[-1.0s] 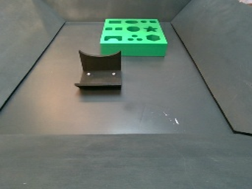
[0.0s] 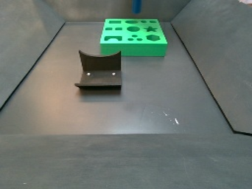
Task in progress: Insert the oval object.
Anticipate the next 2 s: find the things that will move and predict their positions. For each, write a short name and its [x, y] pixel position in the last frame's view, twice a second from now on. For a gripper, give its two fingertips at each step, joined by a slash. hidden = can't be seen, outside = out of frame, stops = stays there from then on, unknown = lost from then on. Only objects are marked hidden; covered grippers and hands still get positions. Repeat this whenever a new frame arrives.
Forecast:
blue oval peg: [137, 2] [135, 2] [135, 3] [135, 7] [132, 10]
robot gripper: outside outside outside [137, 1]/[135, 0] [131, 4]/[132, 2]

